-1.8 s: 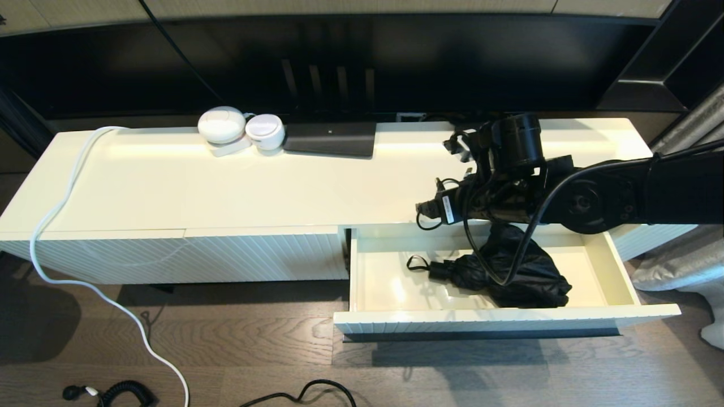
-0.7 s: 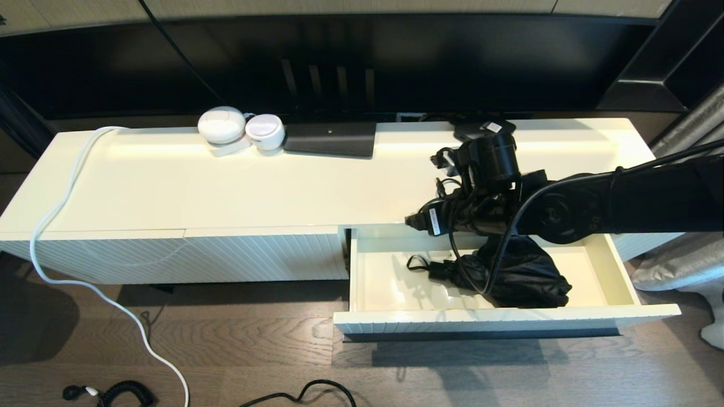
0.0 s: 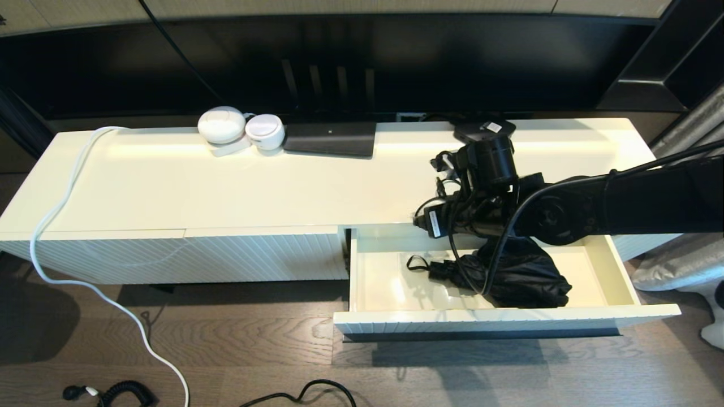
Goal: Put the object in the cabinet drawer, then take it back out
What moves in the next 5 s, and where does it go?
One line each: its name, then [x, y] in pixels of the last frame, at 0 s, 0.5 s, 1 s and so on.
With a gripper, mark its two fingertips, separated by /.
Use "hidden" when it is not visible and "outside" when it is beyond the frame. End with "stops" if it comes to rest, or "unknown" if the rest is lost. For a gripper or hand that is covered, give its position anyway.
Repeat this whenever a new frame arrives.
black USB cable: [439, 202] [415, 189] [434, 180] [474, 196] [522, 239] [566, 279] [551, 293] [531, 273] [528, 260] [536, 255] [539, 256]
robot's right gripper: [413, 223]/[445, 215] [429, 217]/[430, 217] [444, 203]/[446, 203] [500, 227]/[502, 227] [576, 269]/[578, 269] [589, 309]/[591, 309] [574, 309]/[576, 308] [557, 288]/[559, 288] [548, 275]/[550, 274] [557, 267]/[559, 267] [561, 263]/[563, 263]

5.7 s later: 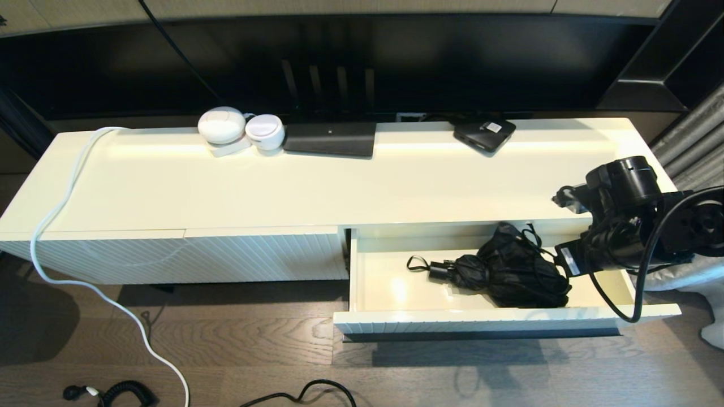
robot's right gripper: [556, 263]/[582, 257] [550, 250]/[596, 238] [546, 330]/[596, 299] [577, 401]/[591, 387] outside [560, 401]/[562, 400] [553, 373]/[554, 372] [542, 362]/[543, 361] [531, 346]/[532, 346] [517, 336]/[518, 336] [513, 326]/[514, 325]

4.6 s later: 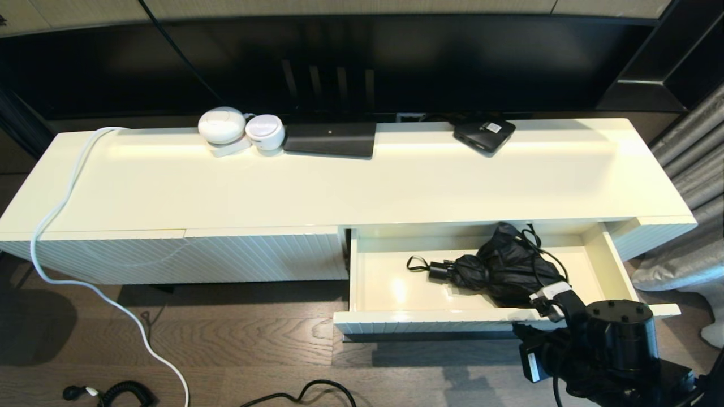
black USB cable: [545, 258] [544, 254] [542, 243] [541, 239] [540, 235] [540, 232] hidden hidden hidden hidden hidden
cream drawer with black handle: [496, 282] [494, 276] [492, 268] [491, 262] [489, 257] [487, 253] [486, 249] stops
black folded umbrella: [503, 269] [502, 264] [499, 252] [495, 244] [492, 237] [489, 231] [487, 227] hidden hidden hidden hidden
robot's right gripper: [516, 332]/[517, 332] [513, 322]/[514, 321] [511, 304]/[512, 304] [502, 293]/[503, 293] [494, 279]/[495, 279] [490, 267]/[491, 267] [488, 256]/[489, 256] [485, 246]/[486, 245] [485, 244]/[485, 244] [502, 249]/[503, 249] [582, 277]/[584, 276]

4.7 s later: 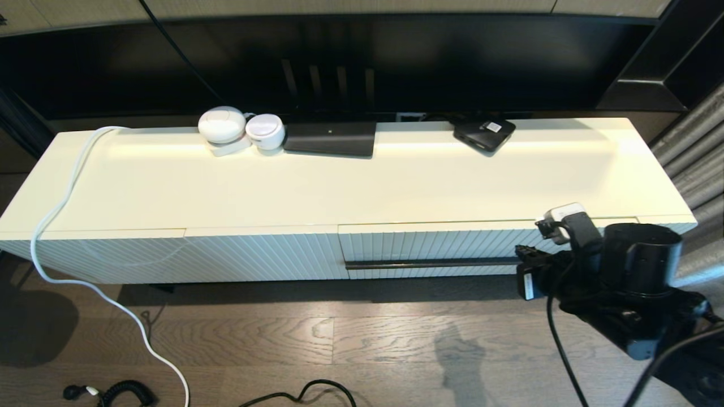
robot's right gripper: [519, 252]/[520, 251] [623, 315]/[624, 315] outside outside [582, 340]/[582, 338] [519, 289]/[519, 288] [509, 304]/[509, 303] [503, 311]/[503, 310] [507, 321]/[504, 304] [524, 350]/[517, 306] [523, 357]/[514, 304]

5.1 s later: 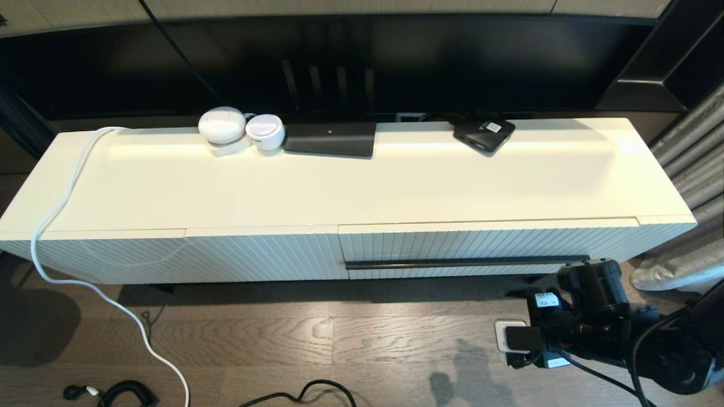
robot's right gripper: [516, 351]/[509, 299] [503, 335]/[501, 285] [494, 327]/[494, 279] [487, 322]/[488, 275] [482, 314]/[484, 268] [478, 306]/[482, 262] [477, 307]/[480, 264] [476, 307]/[479, 264] [479, 313]/[481, 269] [480, 325]/[482, 280] [480, 337]/[481, 291]

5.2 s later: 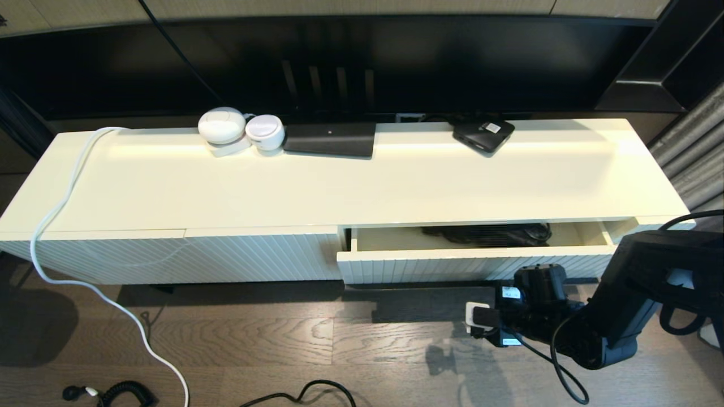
robot's right gripper: [481, 341]/[481, 294] [484, 340]/[484, 302] [493, 309]/[493, 308] [512, 298]/[512, 297] [543, 291]/[543, 289] [538, 261]/[538, 259] [514, 255]/[514, 254] [502, 253]/[502, 252] [500, 250]/[500, 249] [499, 256]/[499, 255] [506, 267]/[505, 266]

